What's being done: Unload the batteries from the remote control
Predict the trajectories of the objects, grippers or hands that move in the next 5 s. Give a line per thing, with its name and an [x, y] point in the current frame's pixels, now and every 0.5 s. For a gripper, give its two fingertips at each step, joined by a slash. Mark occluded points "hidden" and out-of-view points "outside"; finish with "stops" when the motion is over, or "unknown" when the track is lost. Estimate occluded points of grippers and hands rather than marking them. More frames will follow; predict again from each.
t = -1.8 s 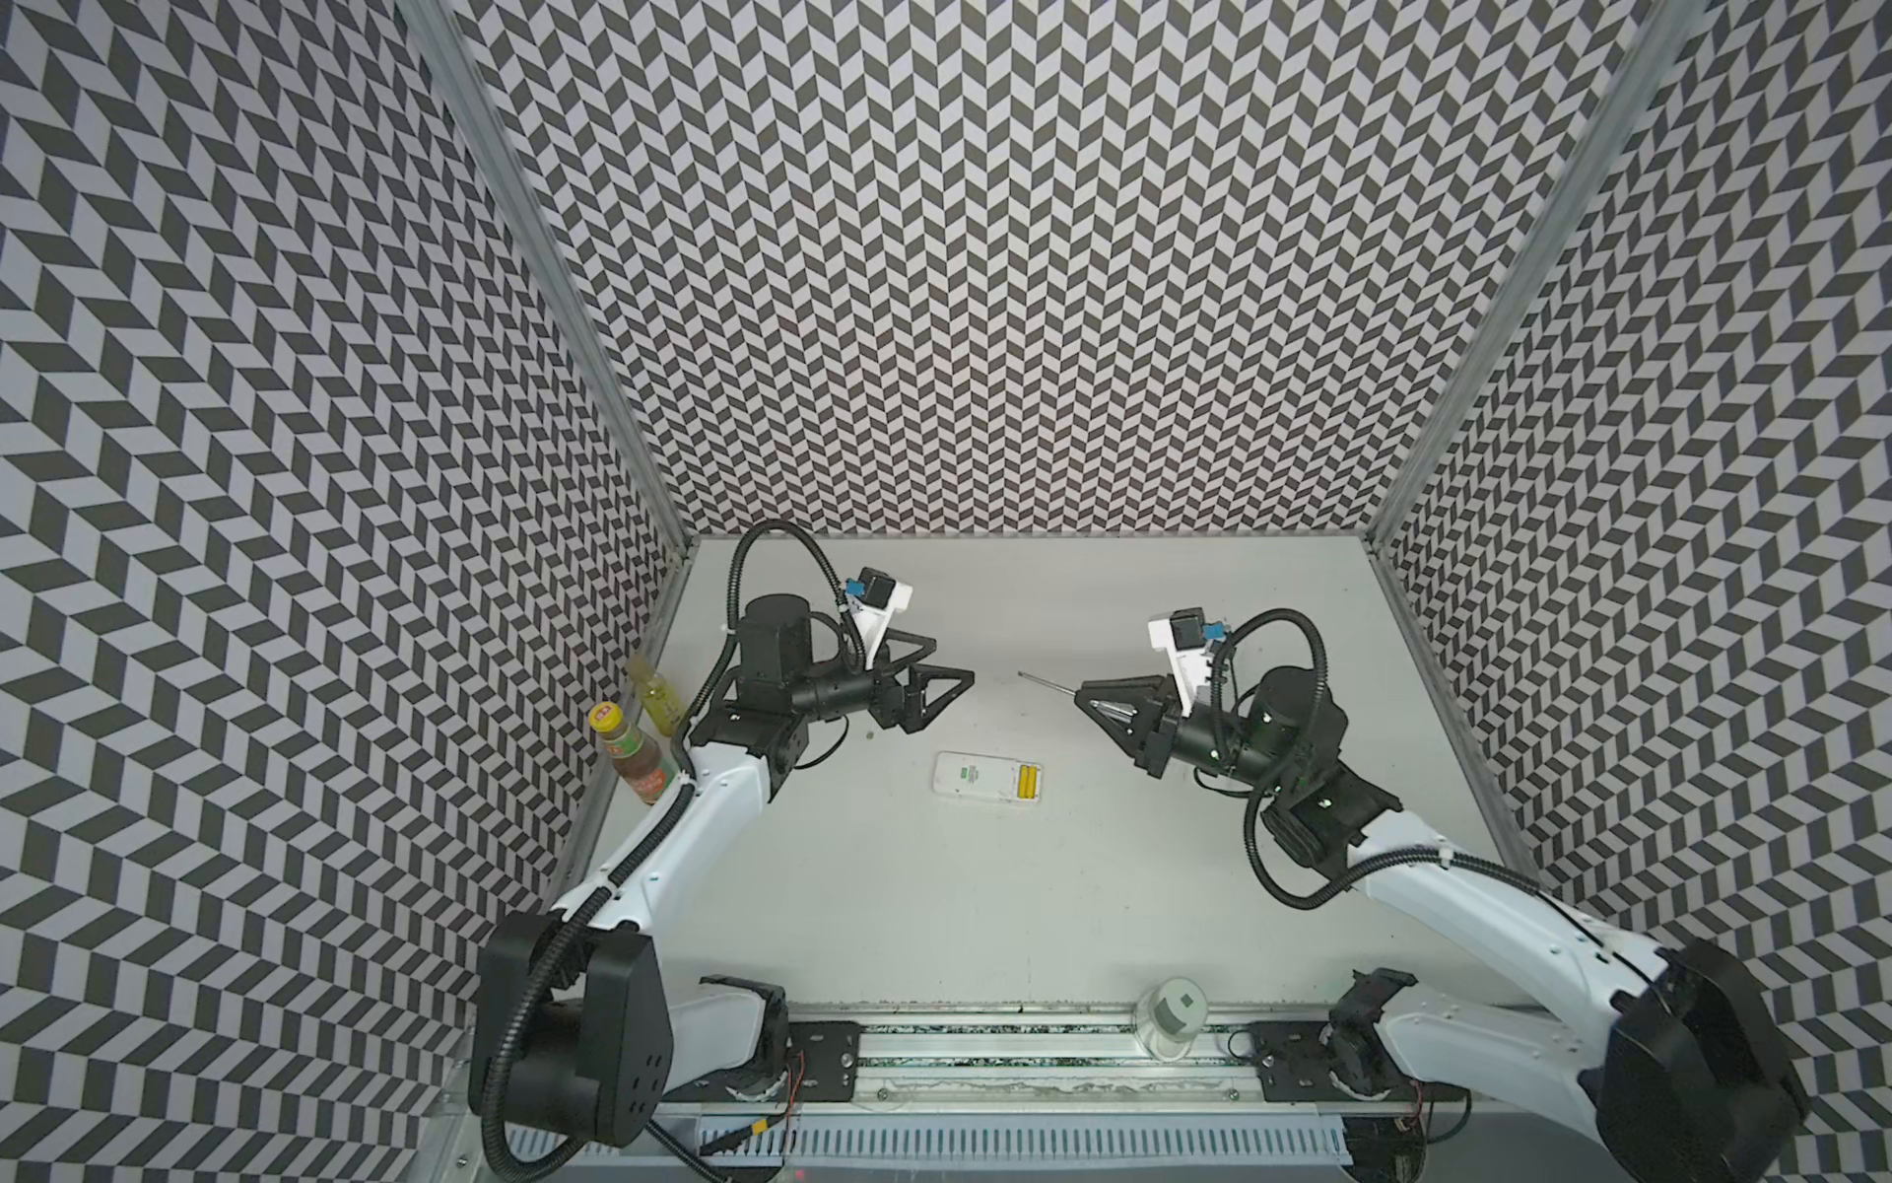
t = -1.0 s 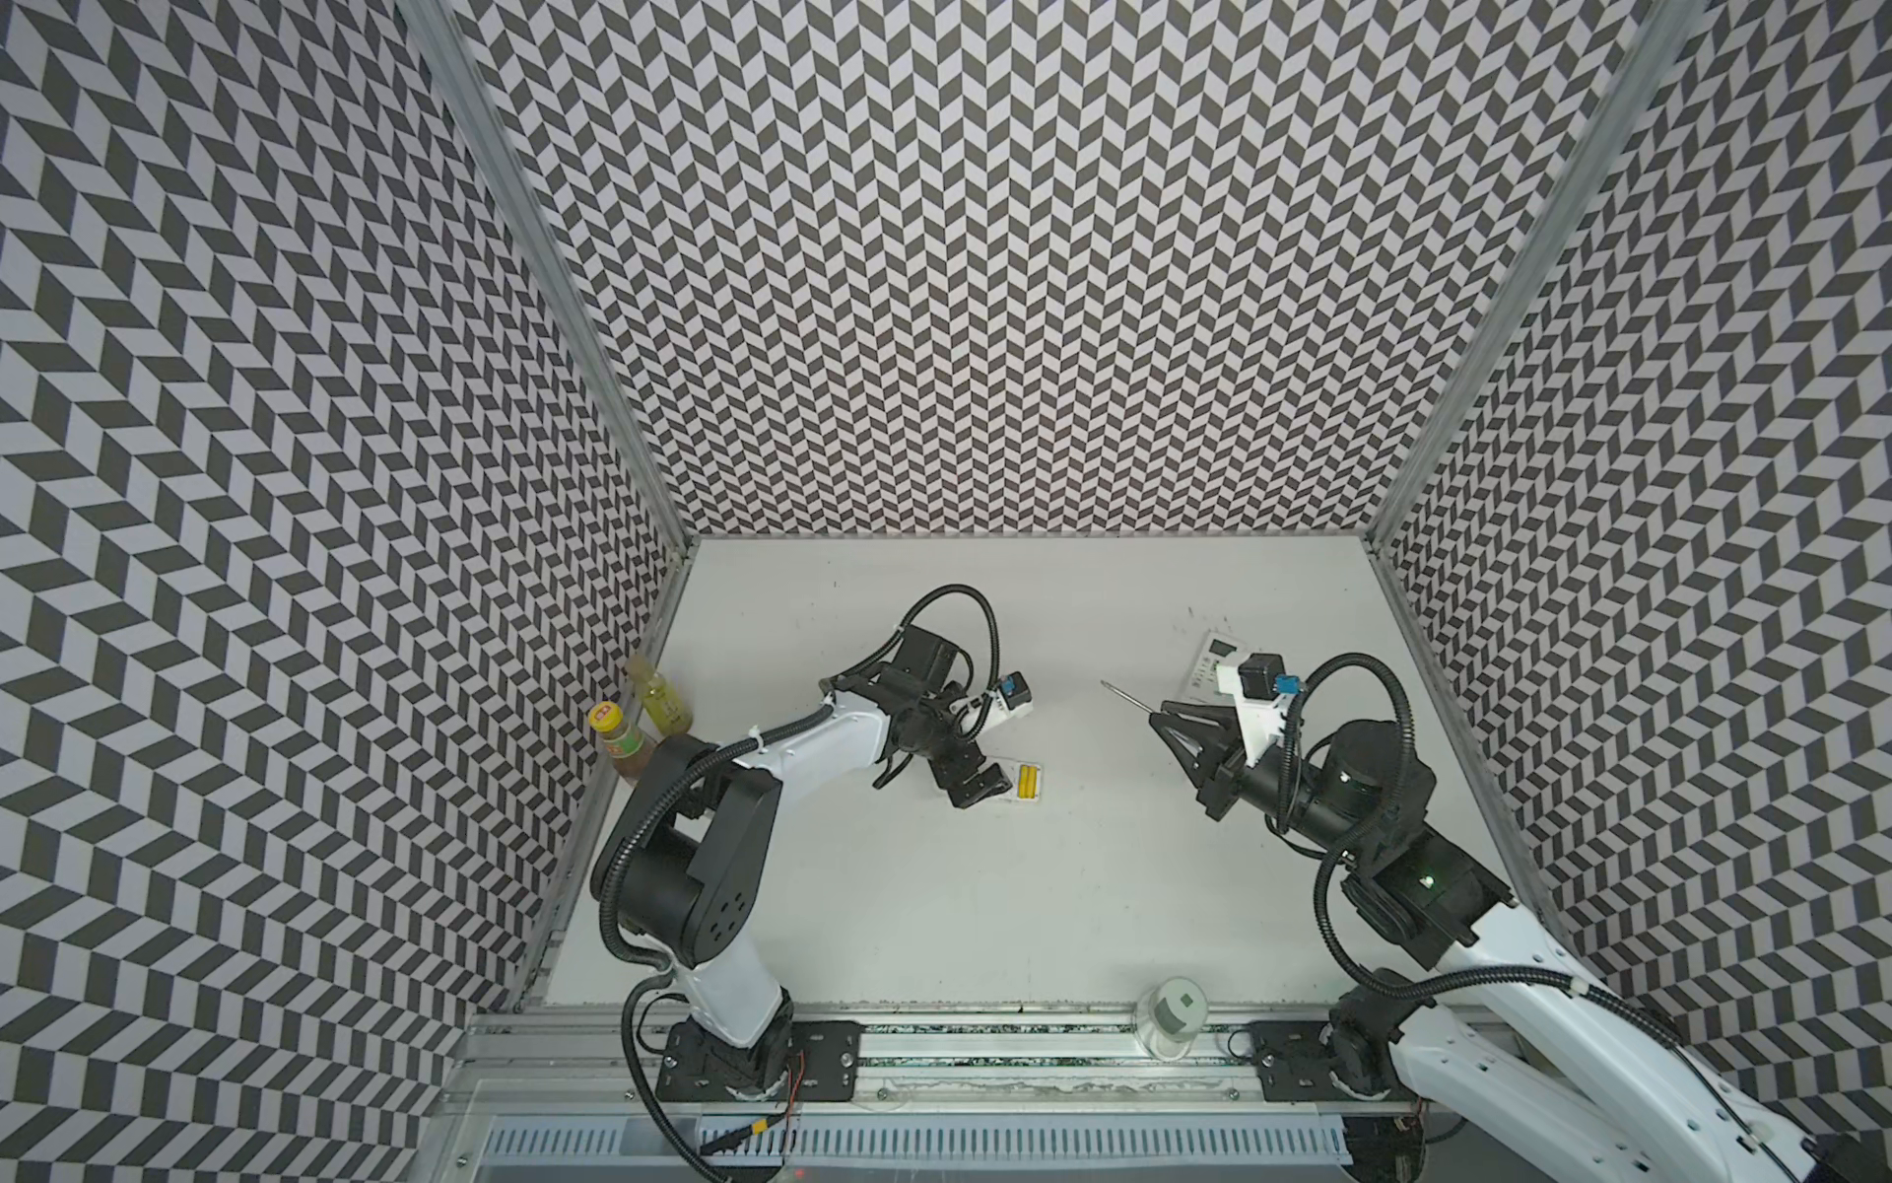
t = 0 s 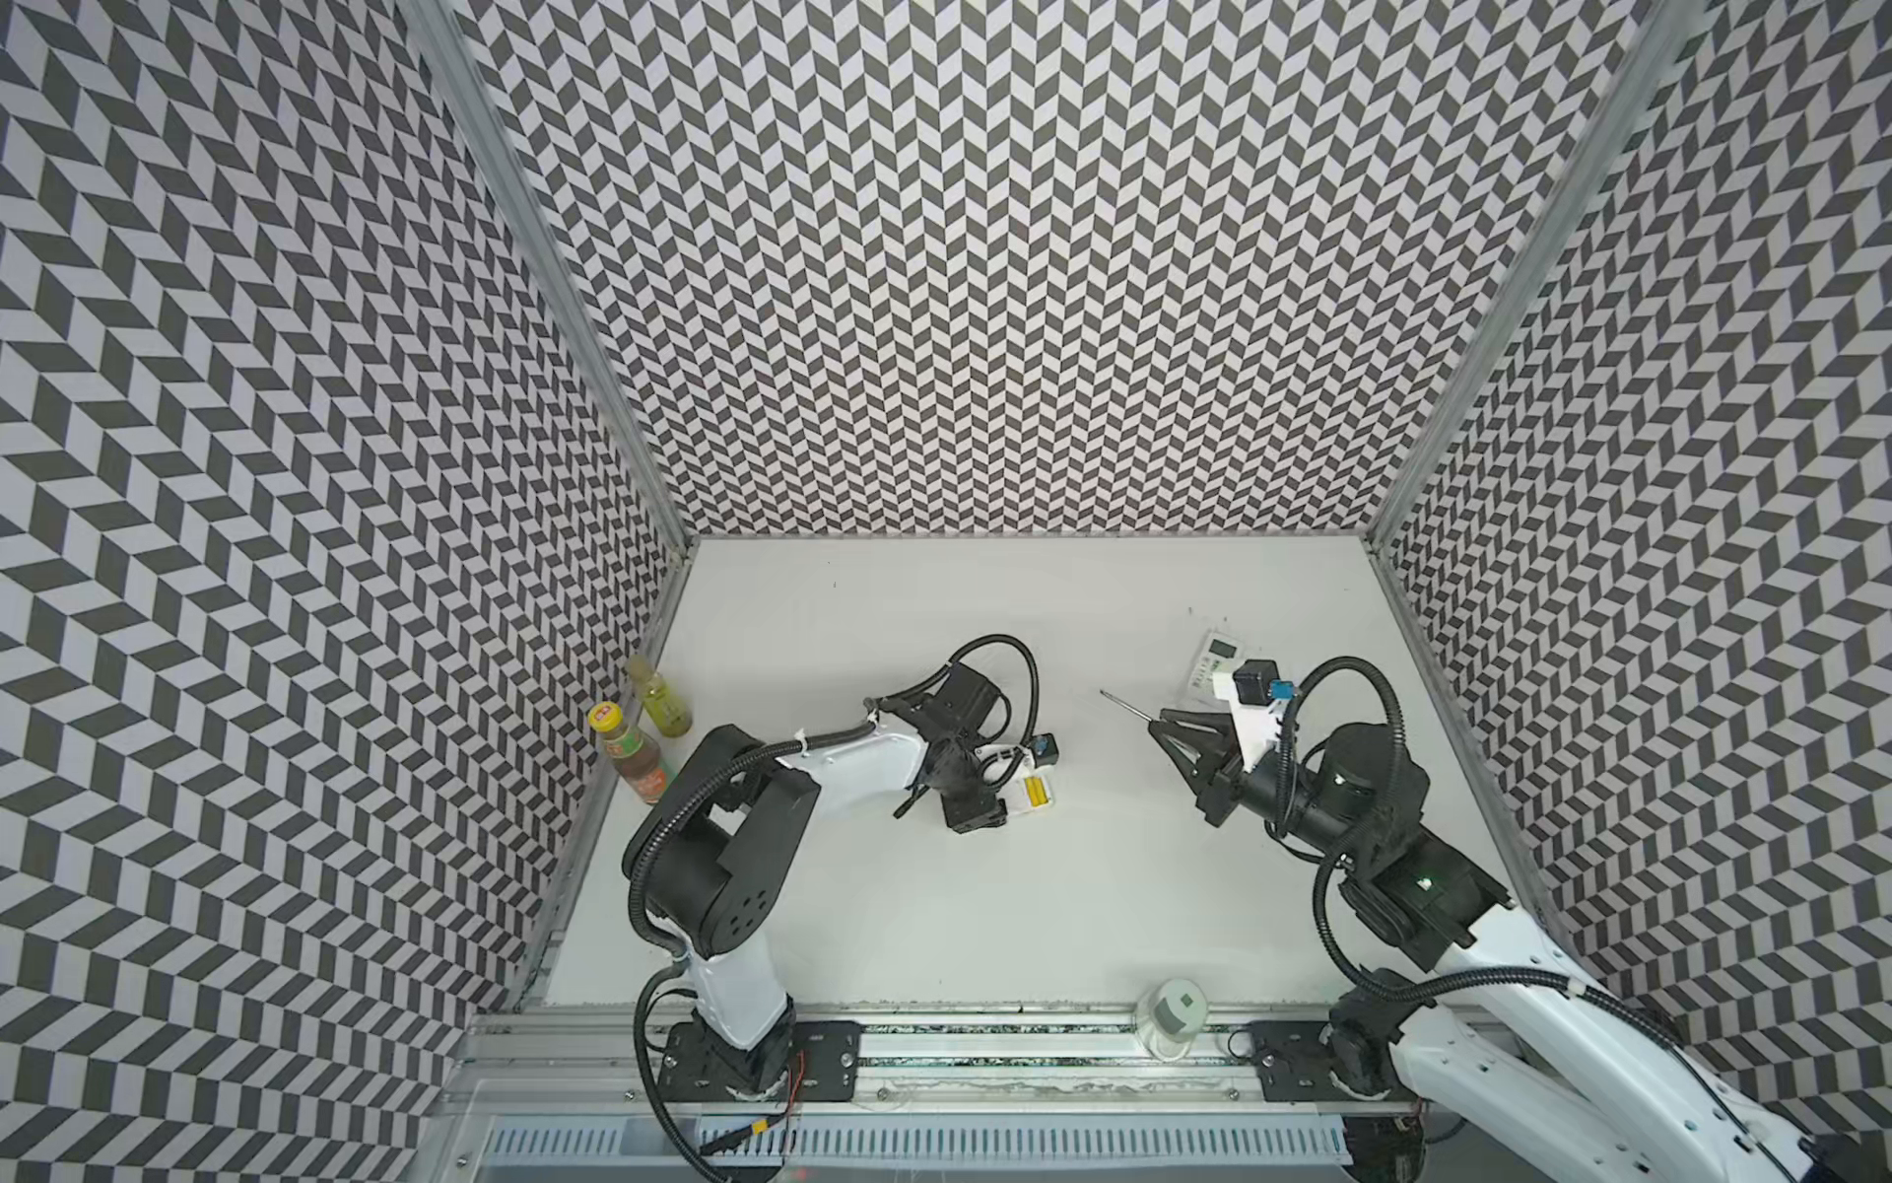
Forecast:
white remote control with open battery bay: [999, 796] [990, 852] [984, 874] stops
yellow battery: [1044, 790] [1034, 843] [1029, 866] stops
yellow battery: [1032, 793] [1025, 846] [1020, 868] stops
thin screwdriver with pale handle: [1153, 716] [1153, 732] [1127, 784] [1090, 844] [1077, 867] stops
left gripper: [976, 778]/[973, 828] [957, 831]/[960, 878] [949, 852]/[952, 900] stops
right gripper: [1156, 713]/[1147, 725] [1154, 727]/[1147, 741] [1127, 778]/[1122, 793] [1088, 838]/[1086, 853] [1074, 861]/[1071, 876] stops

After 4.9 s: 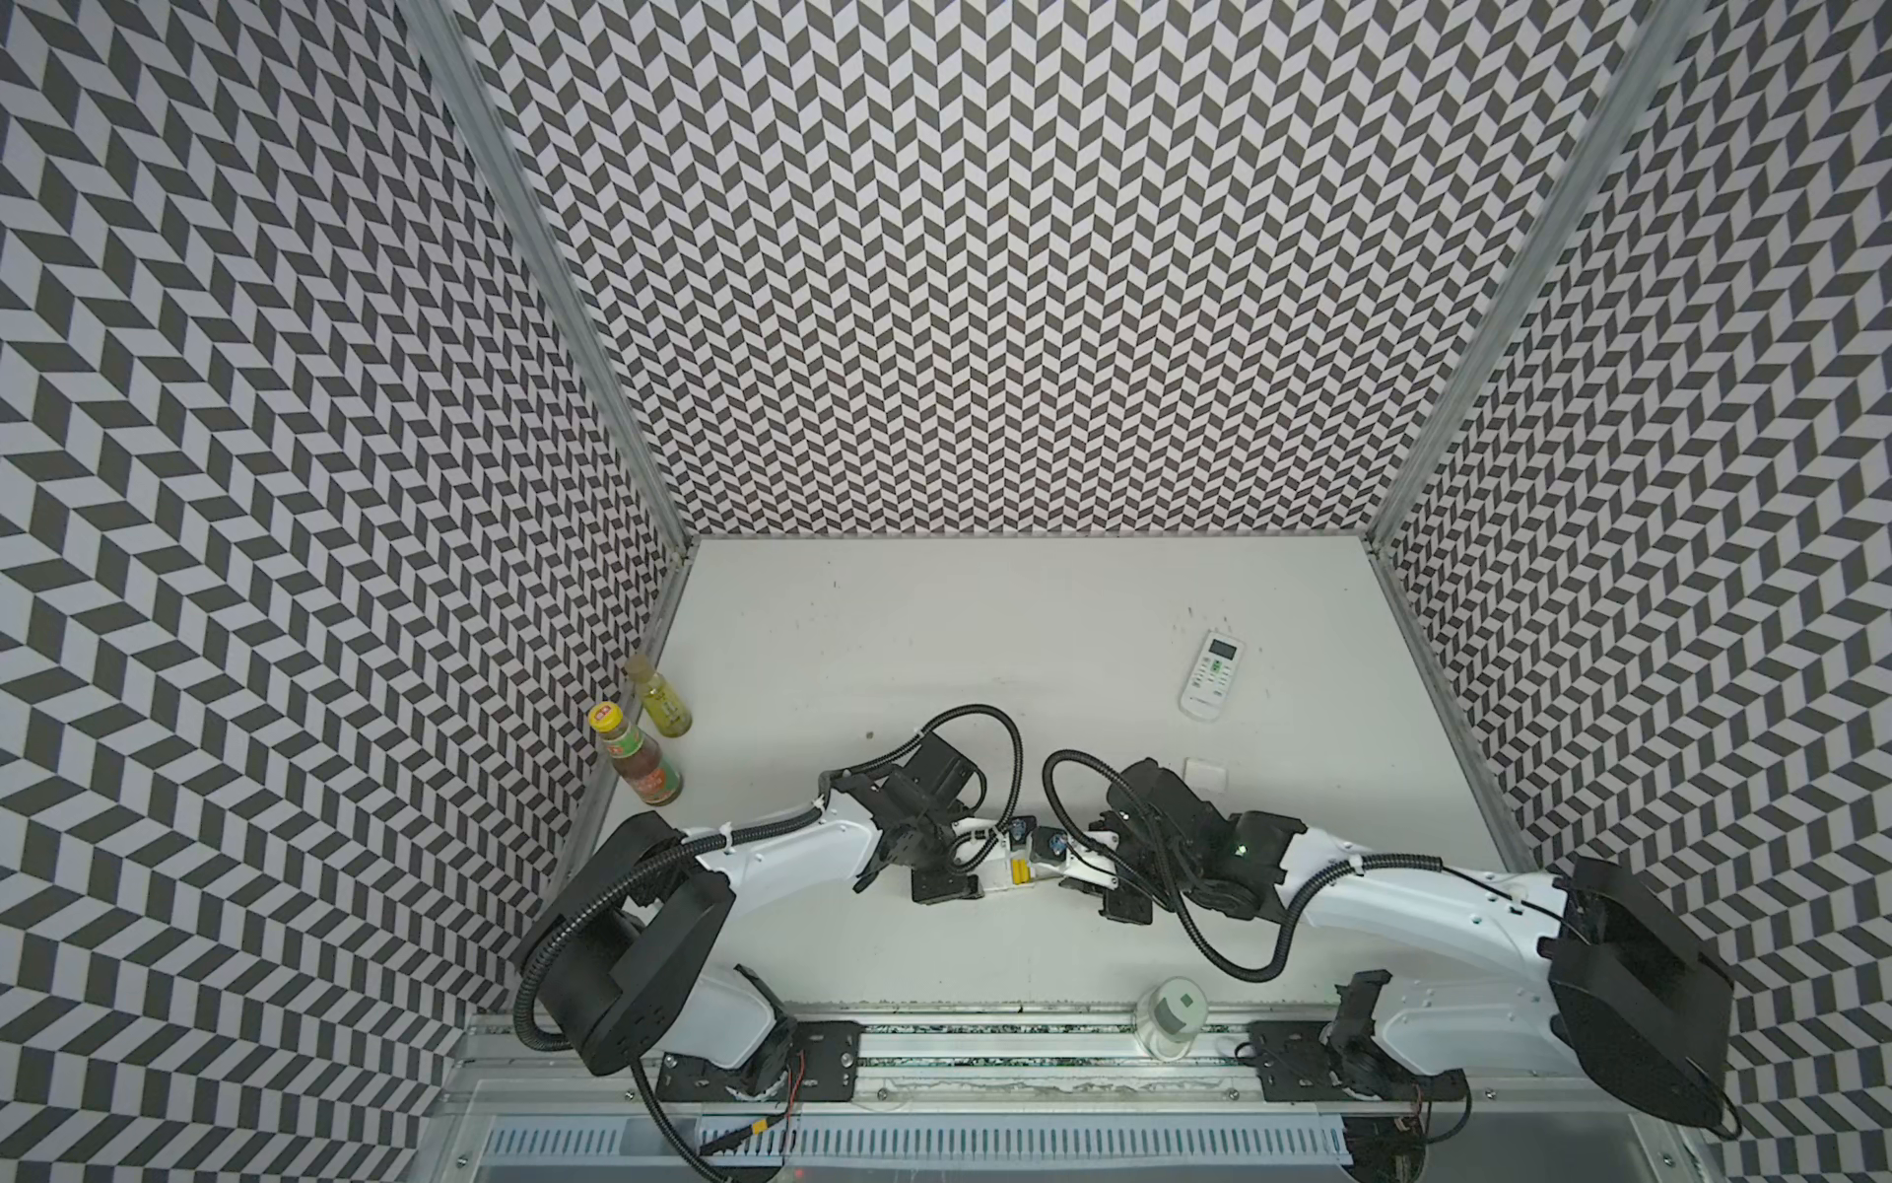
white remote control with open battery bay: [984, 875] [983, 871] [982, 867] [983, 865] [986, 867] [987, 872] [1003, 842] stops
yellow battery: [1029, 870] [1027, 865] [1026, 861] [1028, 857] [1029, 859] [1029, 866] [1047, 826] hidden hidden hidden hidden
yellow battery: [1017, 870] [1017, 865] [1017, 861] [1017, 859] [1018, 861] [1020, 866] [1038, 828] [1048, 830] hidden hidden hidden
thin screwdriver with pale handle: [1067, 875] [1067, 880] [1067, 884] [1069, 882] [1071, 879] [1073, 876] [1091, 852] stops
left gripper: [949, 852]/[952, 899] [949, 849]/[953, 896] [949, 846]/[955, 893] [949, 844]/[955, 891] [950, 846]/[956, 892] [952, 851]/[958, 896] [972, 826]/[986, 871] [988, 825]/[1003, 872] stops
right gripper: [1067, 870]/[1061, 884] [1070, 875]/[1064, 888] [1073, 881]/[1067, 893] [1075, 879]/[1069, 891] [1078, 876]/[1072, 889] [1082, 873]/[1076, 887] [1103, 855]/[1094, 867] stops

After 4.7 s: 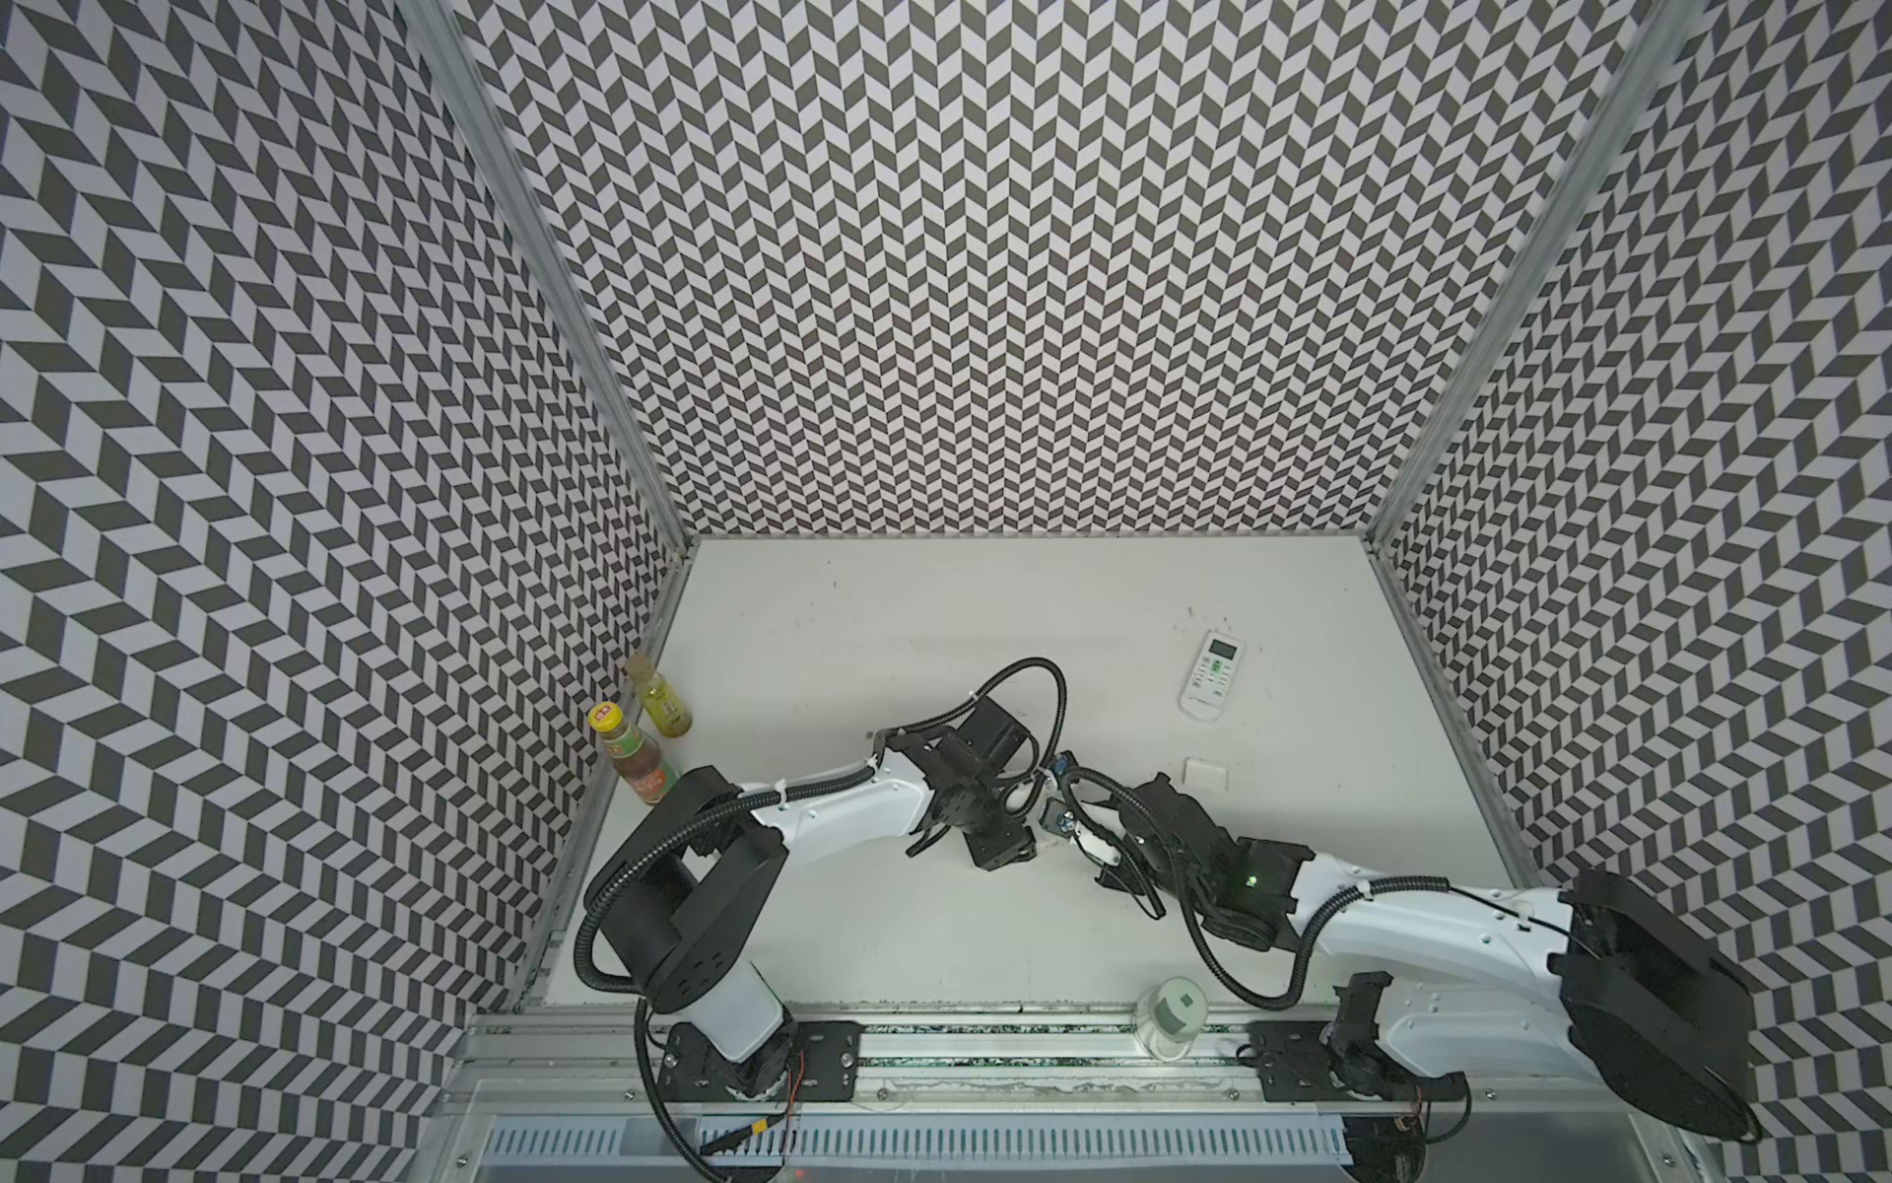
white remote control with open battery bay: [1017, 831] [1010, 834] [1001, 844] [989, 853] [974, 848] stops
yellow battery: hidden [1058, 816] [1080, 821] [1097, 825] stops
yellow battery: hidden [1044, 822] [1035, 832] [1020, 843] [1004, 837] stops
thin screwdriver with pale handle: [1091, 846] [1096, 843] [1103, 843] [1113, 840] [1109, 803] [1101, 759] [1094, 751] [1085, 760] [1072, 774] [1063, 788] [1056, 801]
left gripper: [993, 816]/[1008, 864] [984, 819]/[998, 866] [971, 829]/[984, 875] [953, 840]/[965, 883] [936, 836]/[950, 875] stops
right gripper: [1097, 846]/[1088, 858] [1104, 843]/[1095, 855] [1111, 843]/[1102, 855] [1119, 840]/[1110, 852] [1109, 798]/[1102, 812] [1093, 751]/[1088, 764] [1083, 742]/[1082, 754] [1076, 751]/[1076, 763] [1065, 767]/[1065, 779] [1051, 780]/[1053, 792] [1044, 795]/[1046, 807]

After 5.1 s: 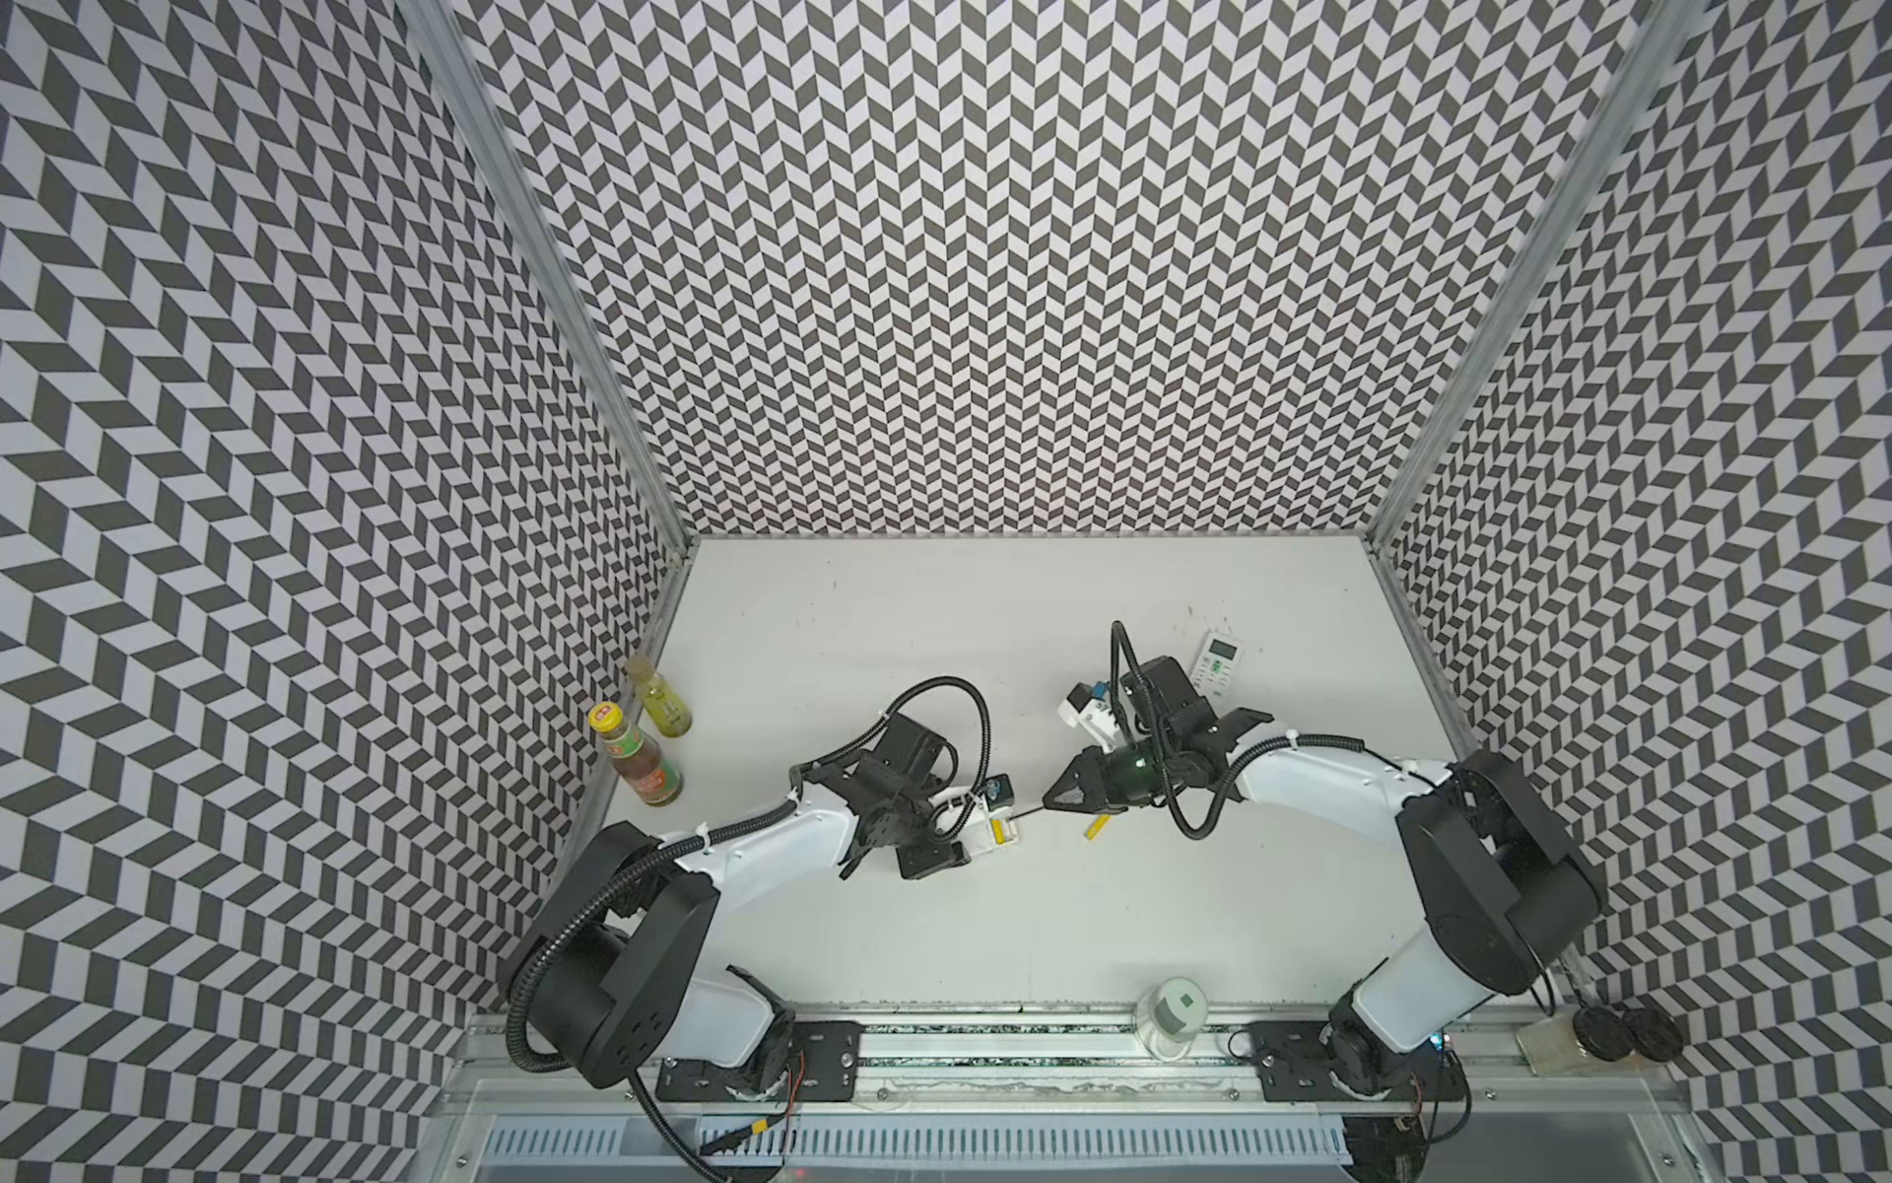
left gripper: [925, 831]/[940, 872] [925, 834]/[938, 872] [926, 834]/[938, 873] [927, 834]/[939, 875] [936, 833]/[948, 875] [955, 831]/[967, 875] [958, 828]/[970, 870] [958, 828]/[970, 870] [959, 827]/[971, 868] [963, 823]/[974, 862] [973, 820]/[982, 856]

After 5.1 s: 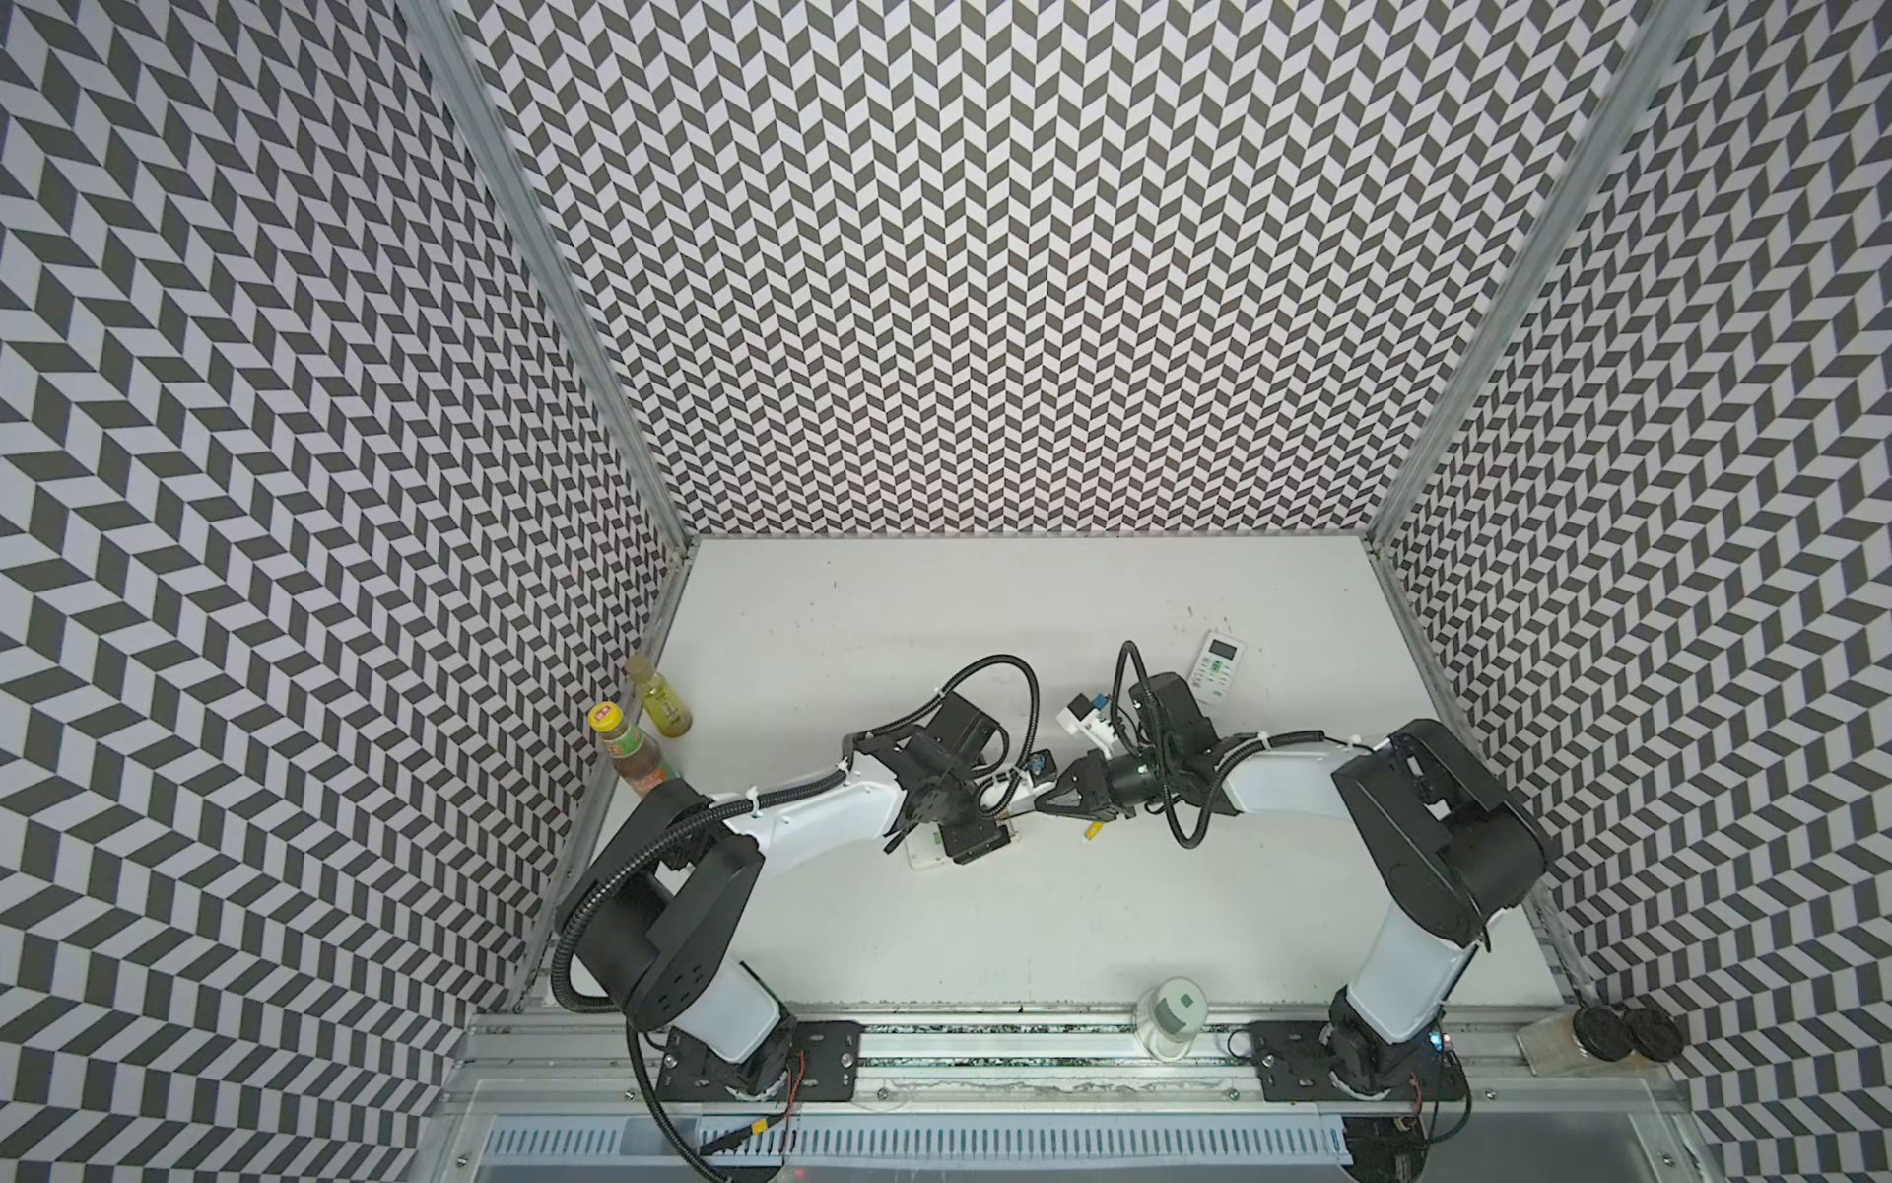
yellow battery: hidden hidden hidden [1005, 816] [1023, 781] [1100, 793] hidden hidden hidden [1088, 793] [1088, 793]
thin screwdriver with pale handle: [1046, 804] [1046, 804] [1049, 804] [1100, 757] [1168, 722] [1236, 742] [1248, 725] [1248, 725] [1241, 726] [1210, 733] [1182, 741]
left gripper: [976, 819]/[984, 855] [973, 819]/[982, 846] [970, 819]/[979, 846] [973, 819]/[982, 843] [990, 787]/[999, 807] [1073, 801]/[1079, 825] [1075, 796]/[1081, 823] [1073, 799]/[1079, 825] [1067, 802]/[1074, 830] [1038, 821]/[1050, 854] [990, 841]/[1005, 884]
right gripper: [1035, 799]/[1038, 810] [1035, 799]/[1038, 810] [1038, 799]/[1041, 810] [1088, 751]/[1091, 763] [1162, 716]/[1162, 728] [1224, 731]/[1221, 742] [1242, 719]/[1236, 728] [1242, 719]/[1236, 728] [1236, 720]/[1230, 729] [1206, 725]/[1200, 736] [1174, 730]/[1168, 742]

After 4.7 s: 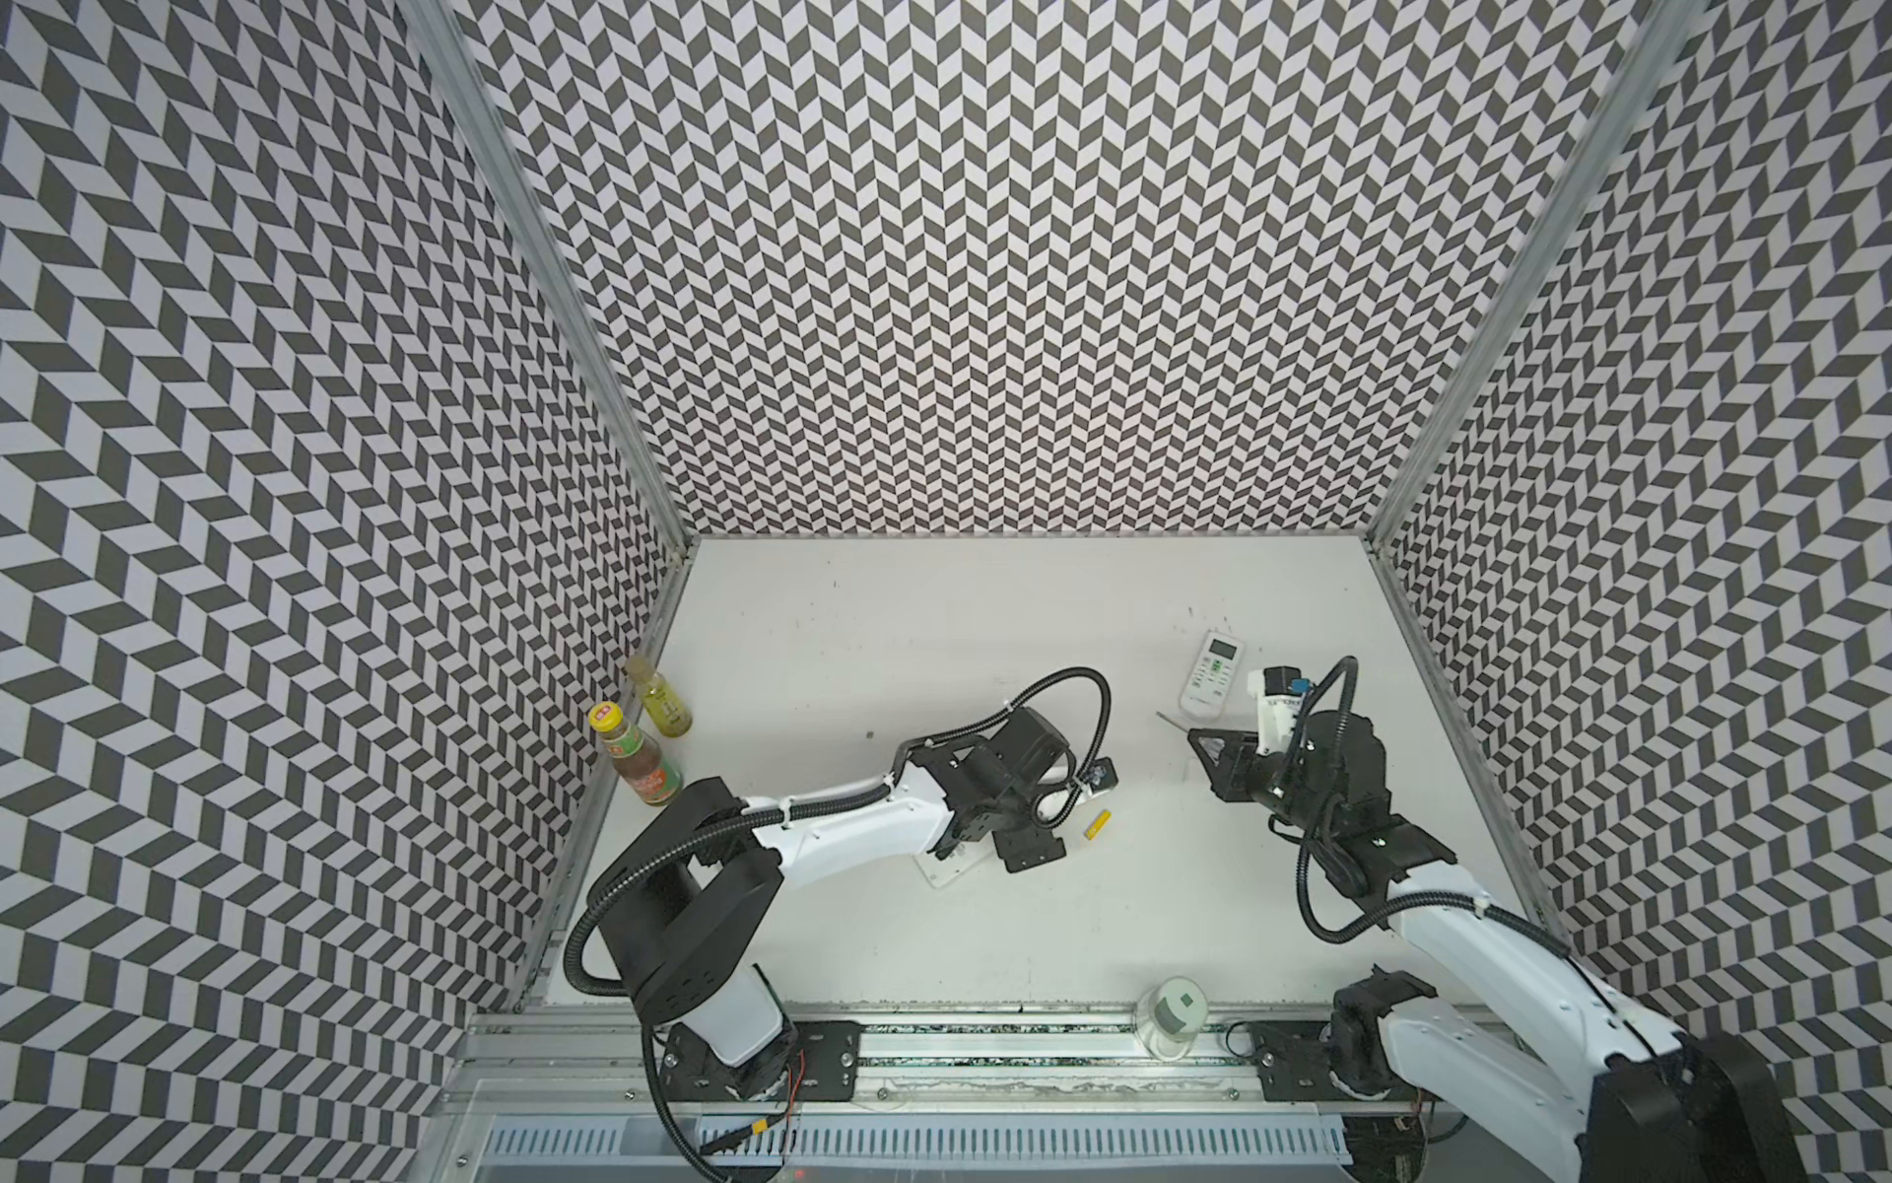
white remote control with open battery bay: [967, 846] [967, 846] [970, 844] [973, 843] [973, 843] [973, 843] [973, 843] [972, 842] [959, 832] [908, 791] [856, 750]
thin screwdriver with pale handle: [1197, 736] [1177, 741] [1168, 750] [1160, 761] [1135, 766] [1110, 769] stops
left gripper: [1026, 828]/[1041, 864] [971, 838]/[989, 881] [953, 835]/[976, 878] [943, 840]/[967, 884] [944, 838]/[968, 883] [948, 835]/[972, 877] [952, 831]/[976, 869] [951, 830]/[975, 866] [939, 821]/[964, 854] [887, 787]/[919, 809] [835, 752]/[875, 763]
right gripper: [1194, 728]/[1188, 739] [1168, 729]/[1162, 741] [1159, 736]/[1153, 748] [1152, 747]/[1145, 758] [1151, 748]/[1153, 779] [1162, 728]/[1173, 786] [1199, 700]/[1204, 768] [1224, 703]/[1219, 771] stops

